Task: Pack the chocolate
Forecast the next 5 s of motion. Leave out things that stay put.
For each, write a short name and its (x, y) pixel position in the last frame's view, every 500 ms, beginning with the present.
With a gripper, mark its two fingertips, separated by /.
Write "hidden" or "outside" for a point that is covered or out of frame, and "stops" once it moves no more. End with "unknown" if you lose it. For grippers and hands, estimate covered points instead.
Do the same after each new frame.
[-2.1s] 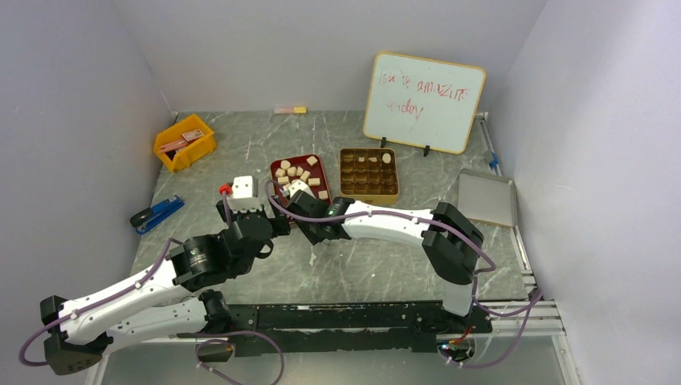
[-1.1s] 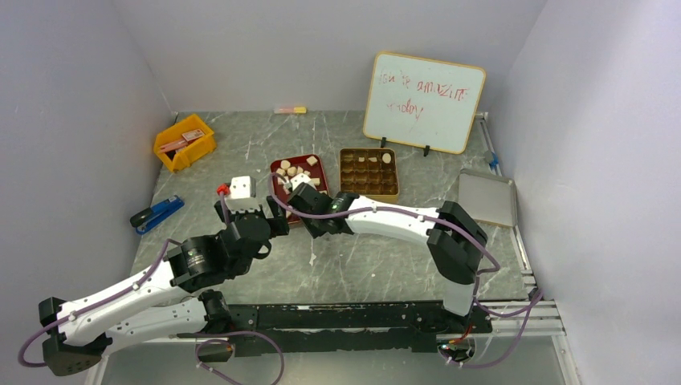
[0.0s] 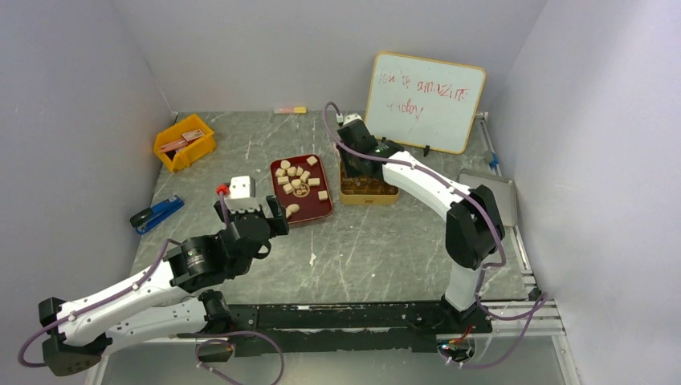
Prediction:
pink-tipped tongs: (348, 166) (352, 169) (354, 169) (354, 169) (352, 169) (335, 174) (319, 188) (305, 200) stops
robot's right gripper: (349, 170)/(355, 168) (355, 172)/(362, 170) (355, 172)/(361, 170) (355, 172)/(363, 170) (355, 168)/(360, 167) (331, 181)/(337, 179) (316, 203)/(322, 199) (315, 211)/(323, 206) (311, 208)/(319, 203) stops

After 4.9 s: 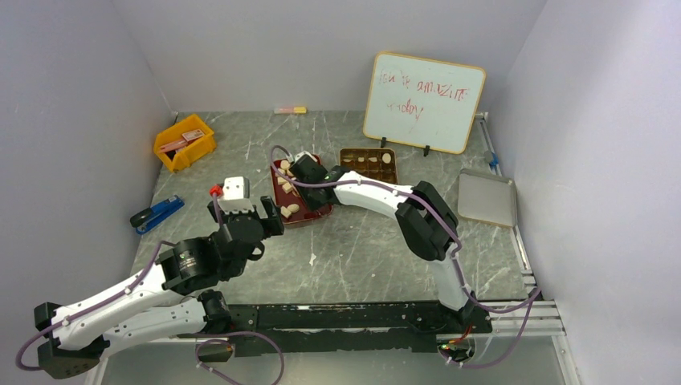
pink-tipped tongs: (308, 197) (306, 195) (306, 195) (308, 192) (331, 186) (361, 183) (387, 181) (391, 181) stops
robot's right gripper: (312, 205)/(320, 200) (307, 201)/(315, 197) (307, 201)/(313, 197) (308, 197)/(315, 194) (316, 190)/(323, 187) (362, 179)/(369, 177) (391, 189)/(398, 188) stops

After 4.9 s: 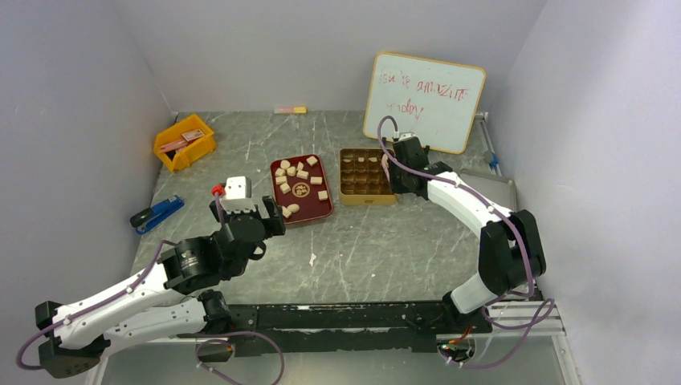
pink-tipped tongs: (392, 178) (392, 176) (392, 175) (392, 175) (383, 174) (373, 173) (353, 179) (318, 194) (299, 198) stops
robot's right gripper: (394, 186)/(401, 186) (394, 184)/(401, 184) (393, 184)/(401, 184) (393, 184)/(402, 183) (393, 184)/(401, 184) (387, 178)/(394, 177) (353, 182)/(358, 180) (322, 205)/(327, 202) (303, 204)/(308, 201) (296, 202)/(303, 197) (297, 205)/(305, 200)

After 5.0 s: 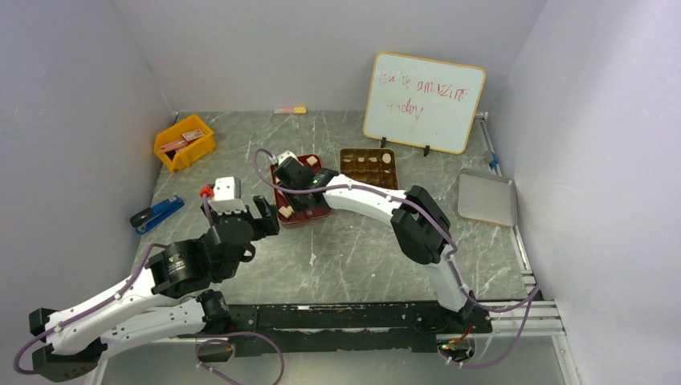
pink-tipped tongs: (295, 199) (295, 198) (298, 194) (331, 182) (365, 177) (377, 177) (380, 177) (381, 178) (383, 174) (379, 171) (358, 174)
robot's right gripper: (297, 205)/(305, 200) (298, 203)/(303, 199) (301, 199)/(306, 195) (325, 187)/(332, 184) (372, 179)/(379, 177) (381, 181)/(387, 180) (383, 180)/(390, 179) (383, 179)/(391, 178) (385, 178)/(391, 177) (382, 170)/(387, 169) (341, 178)/(346, 176)

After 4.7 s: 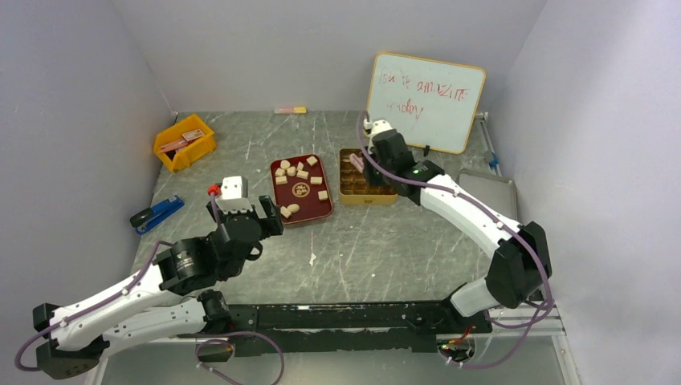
pink-tipped tongs: (368, 173) (349, 175) (330, 176) (319, 176) (321, 175) (323, 176) (323, 178) (322, 178) (326, 172) (338, 164) (361, 165)
rectangular white chocolate: (302, 174) (302, 174) (302, 174) (302, 174) (302, 174) (302, 174) (302, 174) (302, 173) (306, 166) (321, 155) (351, 152)
robot's right gripper: (365, 174)/(371, 172) (333, 180)/(337, 177) (319, 176)/(324, 173) (316, 179)/(321, 175) (321, 177)/(327, 172) (321, 181)/(327, 175) (322, 181)/(328, 176) (322, 179)/(324, 178) (324, 172)/(327, 170) (339, 161)/(342, 159) (364, 165)/(368, 164)

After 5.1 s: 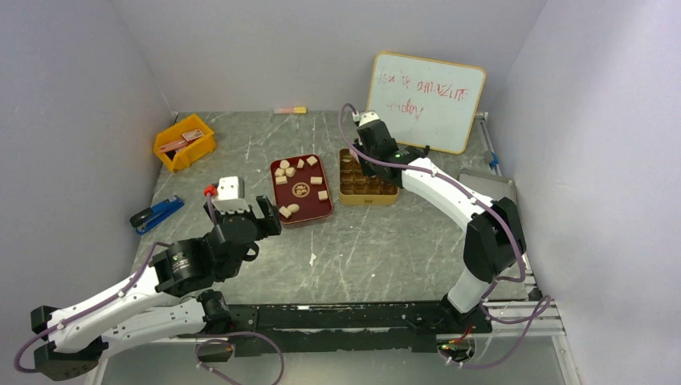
pink-tipped tongs: (363, 165) (367, 168) (369, 172) (369, 173) (369, 174) (369, 174) (369, 174) (368, 174) (366, 173) (350, 167) (316, 173)
rectangular white chocolate: (353, 152) (357, 156) (360, 161) (360, 162) (360, 163) (360, 165) (360, 167) (360, 169) (360, 169) hidden hidden
robot's right gripper: (365, 165)/(369, 164) (371, 169)/(374, 168) (372, 173)/(376, 172) (372, 175)/(376, 174) (371, 175)/(377, 174) (370, 175)/(377, 173) (370, 175)/(377, 173) (369, 176)/(376, 174) (367, 175)/(374, 173) (358, 164)/(364, 162) (316, 175)/(321, 172)

